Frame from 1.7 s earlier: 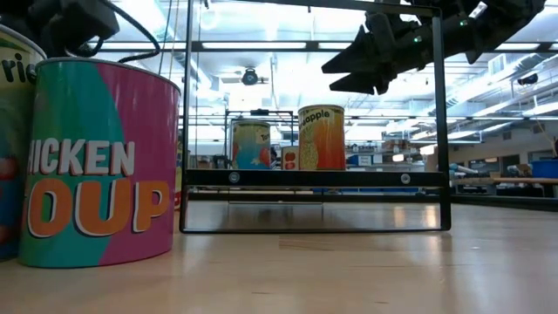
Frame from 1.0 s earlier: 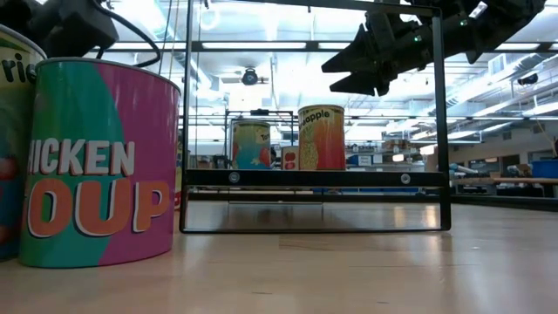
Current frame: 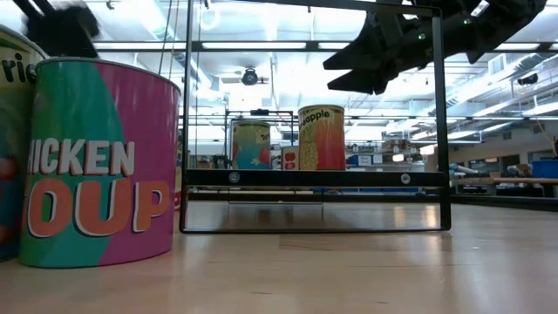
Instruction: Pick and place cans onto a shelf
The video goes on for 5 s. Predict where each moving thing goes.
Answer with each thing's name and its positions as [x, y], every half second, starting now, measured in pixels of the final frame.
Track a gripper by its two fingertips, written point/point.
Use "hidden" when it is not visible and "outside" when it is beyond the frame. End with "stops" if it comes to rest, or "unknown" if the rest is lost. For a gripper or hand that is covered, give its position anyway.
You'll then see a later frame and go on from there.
chicken soup can: [101, 162] [101, 162] [101, 162] [106, 162] [128, 163] [147, 164] [152, 164] [157, 164] stops
cherries can: [12, 141] [12, 141] [12, 141] [14, 141] [25, 141] [34, 141] [37, 141] stops
orange and white patterned can: hidden hidden hidden hidden hidden hidden hidden [129, 52] hidden [223, 9] [234, 50]
robot's left gripper: [94, 59]/outside outside outside outside [26, 190]/outside [88, 180]/[59, 200] [81, 165]/[60, 178] [123, 81]/[111, 68] outside [212, 3]/outside [228, 70]/[239, 46]
robot's right gripper: [323, 66]/[327, 86] [324, 64]/[327, 82] [324, 66]/[326, 81] [325, 63]/[325, 80] [325, 63]/[325, 81] [325, 61]/[325, 80] [325, 59]/[325, 78] [324, 56]/[324, 75] [324, 55]/[324, 75] [323, 55]/[324, 73] [321, 62]/[325, 77]

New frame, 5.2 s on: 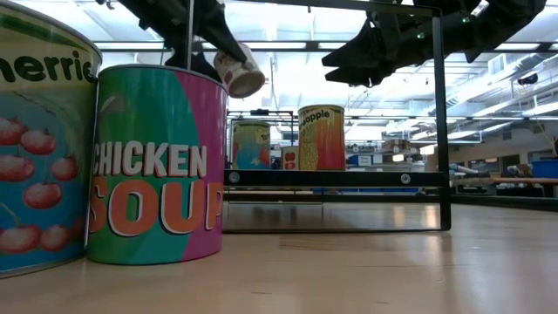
orange and white patterned can: [239, 71] [239, 71] [239, 71] [229, 74] [213, 83] hidden hidden hidden [232, 100] [240, 138] [243, 147]
robot's left gripper: [229, 83]/[244, 60] [229, 84]/[244, 60] [229, 83]/[244, 60] [224, 87]/[233, 68] [191, 101]/[202, 95] [184, 133]/[198, 129] [188, 134]/[199, 127] [205, 121]/[210, 108] [228, 117]/[229, 97] [235, 152]/[228, 142] [246, 143]/[236, 129]

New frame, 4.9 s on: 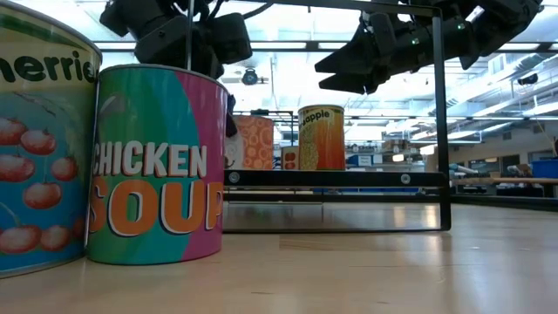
green can with red band: hidden hidden hidden hidden hidden hidden hidden [230, 55] [271, 27] [281, 33] [282, 37]
robot's left gripper: [245, 148]/[236, 134] [233, 117]/[226, 112] [173, 121]/[174, 112] [121, 166]/[132, 164] [155, 179]/[167, 177] [164, 172]/[175, 169] [180, 137]/[188, 135] [222, 33]/[236, 17] [269, 18]/[288, 4] [273, 24]/[293, 13] [275, 29]/[295, 17]
robot's right gripper: [314, 69]/[318, 85] [314, 69]/[318, 85] [314, 67]/[318, 84] [314, 69]/[318, 86] [314, 68]/[318, 84] [314, 68]/[318, 84] [317, 68]/[321, 82] [314, 44]/[323, 55] [284, 39]/[299, 43] [263, 33]/[280, 37] [265, 40]/[280, 43]

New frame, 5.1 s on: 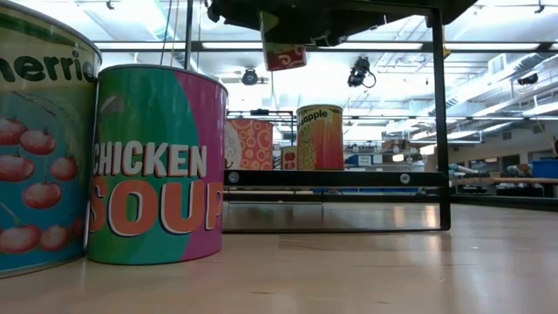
green can with red band: [282, 38] [283, 40] [283, 39] [305, 43] [348, 51] [363, 68] [366, 89] [366, 111] [349, 131] [346, 134] [342, 134]
robot's left gripper: [275, 28]/[294, 17] [277, 34]/[295, 22] [277, 32]/[297, 19] [263, 16]/[279, 5] [237, 47]/[250, 37] [218, 84]/[229, 76] [198, 123]/[205, 118] [197, 133]/[204, 124] [201, 129]/[207, 118] stops
robot's right gripper: [265, 40]/[280, 42] [266, 42]/[281, 44] [265, 42]/[280, 44] [285, 40]/[297, 42] [335, 45]/[329, 58] [373, 88]/[358, 103] [364, 99]/[347, 113] [362, 107]/[341, 121] [342, 136]/[325, 145] [352, 130]/[334, 141] [367, 115]/[346, 128]

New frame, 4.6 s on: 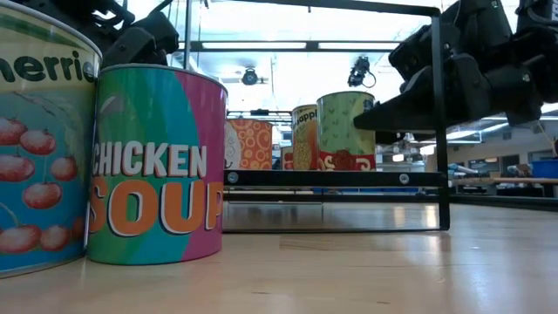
orange and white patterned can: [243, 148] [243, 148] [243, 148] [248, 148] [257, 148] stops
green can with red band: [346, 134] [341, 134] [336, 134] [331, 134] [325, 134] stops
robot's left gripper: [200, 130]/[204, 119] [200, 130]/[204, 119] [204, 130]/[210, 118] [209, 149]/[218, 141] [218, 156]/[228, 148] [210, 147]/[213, 136] [203, 108]/[188, 71] [98, 71]/outside outside outside outside
robot's right gripper: [352, 125]/[334, 137] [371, 114]/[350, 128] [367, 135]/[358, 146] [358, 142]/[356, 150] [352, 146]/[353, 154] [357, 130]/[361, 137] [365, 89]/[366, 102] [365, 88]/[367, 100] [368, 95]/[368, 102] [367, 69]/[367, 86] [367, 57]/[367, 82]

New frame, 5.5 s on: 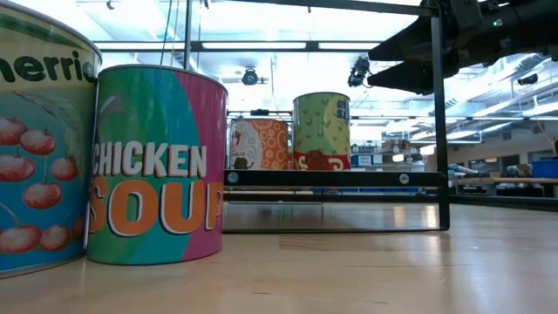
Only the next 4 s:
cherries can: [40, 141] [37, 118] [43, 65] [121, 49] [179, 44] [228, 46] [240, 74] [243, 100] [246, 119]
robot's left gripper: [13, 185]/outside [63, 160]/outside [36, 67]/outside [146, 74]/[153, 74] [210, 49]/[214, 43] [246, 42]/[241, 32] [262, 59]/[253, 46] [248, 110]/[245, 100] [255, 129]/[254, 115]
robot's right gripper: [367, 57]/[367, 82] [368, 57]/[367, 82] [368, 57]/[367, 82] [368, 57]/[367, 82] [368, 57]/[367, 81] [367, 53]/[366, 79] [365, 45]/[365, 73] stops

